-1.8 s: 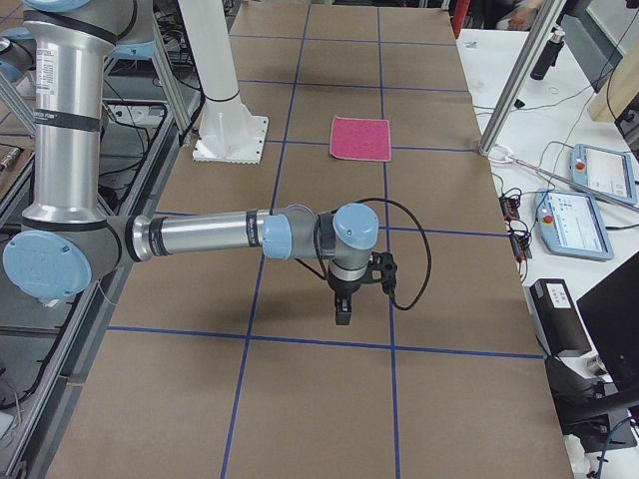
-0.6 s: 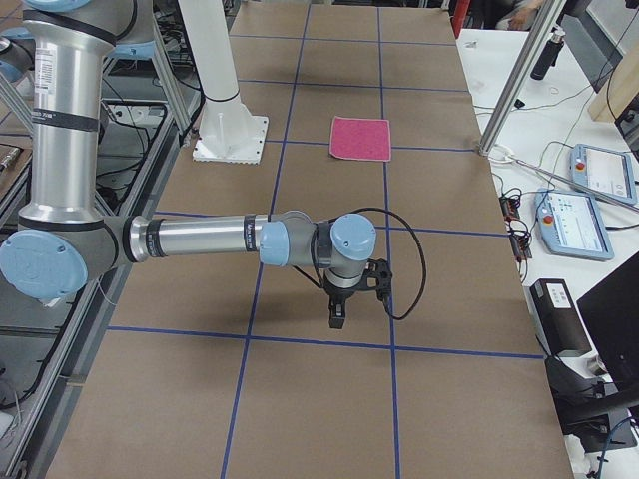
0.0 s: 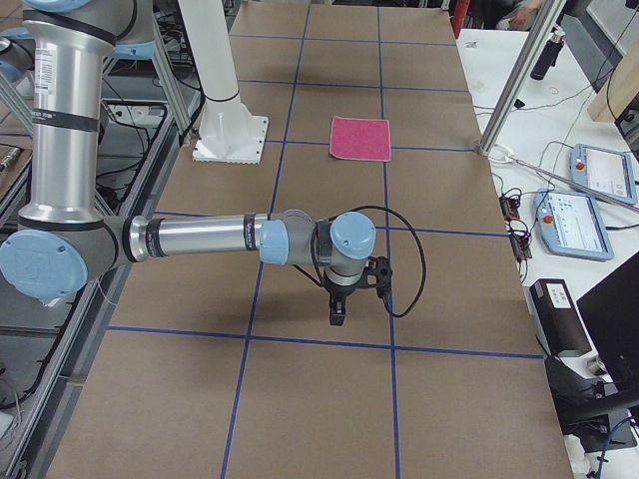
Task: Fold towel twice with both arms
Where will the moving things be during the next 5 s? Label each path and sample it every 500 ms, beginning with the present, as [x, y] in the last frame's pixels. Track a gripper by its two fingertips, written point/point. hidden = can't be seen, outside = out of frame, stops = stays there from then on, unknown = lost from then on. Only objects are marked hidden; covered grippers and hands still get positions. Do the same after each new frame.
robot's left gripper: outside/[353, 4] [348, 18]/[352, 23] [346, 46]/[354, 51] [337, 71]/[346, 76] [334, 79]/[343, 84] [336, 82]/[346, 87] stops
robot's right gripper: [335, 280]/[335, 314] [340, 269]/[342, 302] [342, 259]/[343, 291] [350, 236]/[347, 265] [355, 190]/[347, 215] [340, 156]/[330, 177] [336, 141]/[325, 156] [337, 145]/[326, 158] [336, 151]/[330, 158] stops

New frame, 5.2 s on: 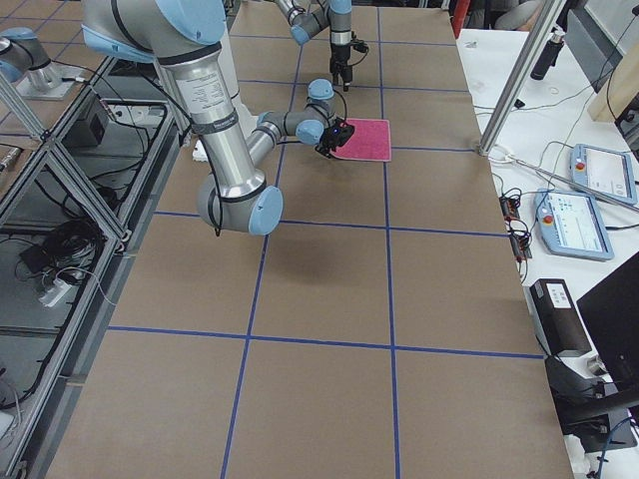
pink and grey towel: [360, 139] [360, 139] [360, 139] [358, 142] [356, 142] [355, 143] [355, 143] [355, 143] [354, 143] [352, 144] [350, 146]
robot's left gripper: [336, 85]/[346, 91] [337, 85]/[346, 91] [337, 86]/[347, 91] [336, 92]/[346, 98] [328, 101]/[338, 108] [321, 113]/[328, 119] [322, 118]/[327, 122] stops
robot's right gripper: [334, 151]/[329, 157] [331, 152]/[327, 156] [329, 152]/[329, 152] [328, 153]/[328, 153] [323, 152]/[323, 152] [323, 152]/[323, 152] [323, 152]/[323, 152] [323, 152]/[323, 152] [322, 152]/[322, 152] [321, 152]/[321, 152] [314, 153]/[314, 153]

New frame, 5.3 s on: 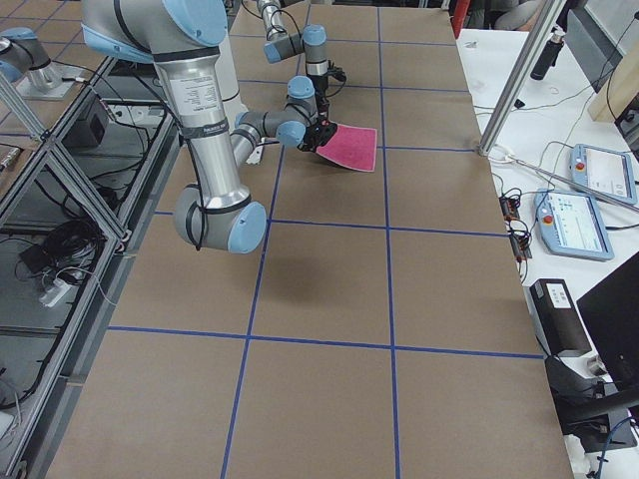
pink and grey towel: [348, 147] [353, 148] [357, 149] [359, 150] stops
robot's left gripper: [322, 120]/[322, 120] [335, 116]/[335, 116] [356, 117]/[356, 117] [364, 120]/[364, 120] [368, 122]/[368, 122] [370, 121]/[370, 121] stops
robot's right gripper: [314, 151]/[314, 151] [326, 151]/[326, 151] [339, 151]/[339, 151] [353, 156]/[353, 156] [364, 158]/[364, 158] [368, 157]/[368, 157] stops

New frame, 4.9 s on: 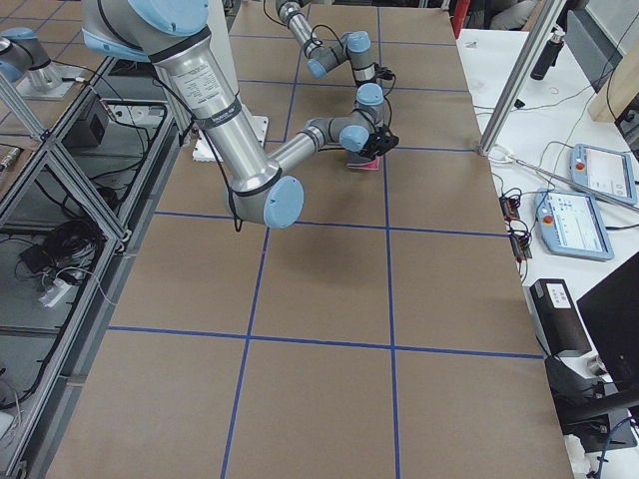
robot's left gripper: [374, 121]/[375, 122] [370, 118]/[379, 122] [370, 117]/[380, 121] [372, 114]/[382, 118] [375, 111]/[385, 115] [376, 110]/[387, 113] stops
robot's right gripper: [373, 158]/[373, 158] [377, 155]/[374, 157] [381, 151]/[372, 157] [368, 153]/[360, 157] [362, 154]/[353, 158] [359, 155]/[349, 160] [356, 156]/[347, 161] [354, 159]/[346, 163] [352, 161]/[348, 162] [350, 159]/[349, 159] [339, 150]/[338, 150]

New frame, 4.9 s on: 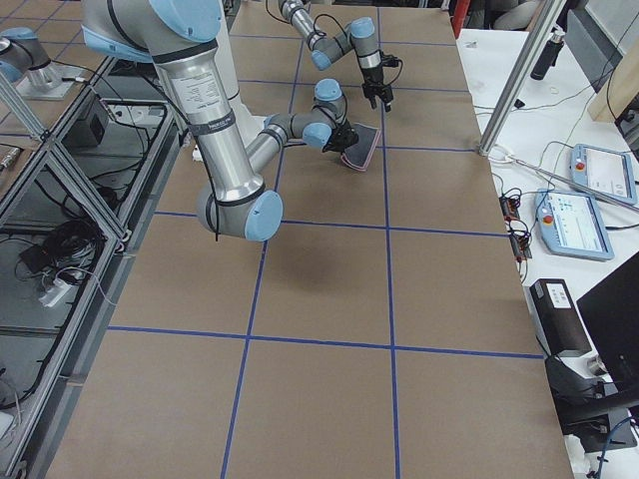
pink and grey towel: [360, 147] [341, 146] [327, 145] [326, 146] [326, 146] [326, 146] [326, 146] [326, 146] [328, 145] [329, 145] [340, 144]
robot's left gripper: [376, 108]/[388, 111] [374, 106]/[387, 108] [372, 105]/[385, 108] [362, 107]/[374, 110] [347, 118]/[355, 122] [342, 124]/[347, 128] [340, 126]/[344, 129] [341, 127]/[344, 130] [343, 128]/[343, 129] [347, 126]/[347, 126] [361, 125]/[361, 126]
robot's right gripper: [345, 153]/[345, 154] [315, 136]/[315, 137] [305, 130]/[298, 133] [338, 131]/[317, 140] [364, 144]/[344, 157] [368, 147]/[348, 160] [368, 149]/[348, 162] [367, 151]/[347, 164] stops

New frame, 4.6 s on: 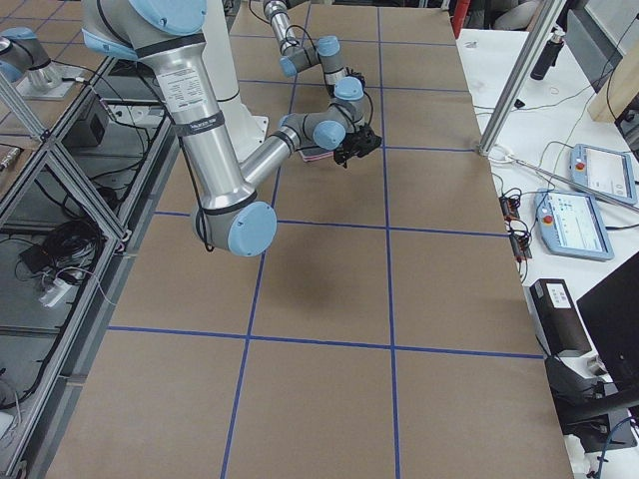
pink and grey towel: [329, 145] [343, 144] [356, 143] [364, 143] [364, 143] hidden hidden hidden hidden hidden hidden
robot's left gripper: [349, 125]/[350, 125] [365, 127]/[365, 127] [377, 128]/[379, 129] [371, 117]/[377, 121] [346, 108]/[355, 112] [330, 113]/[339, 117] [322, 119]/[330, 123] [323, 125]/[330, 130] stops

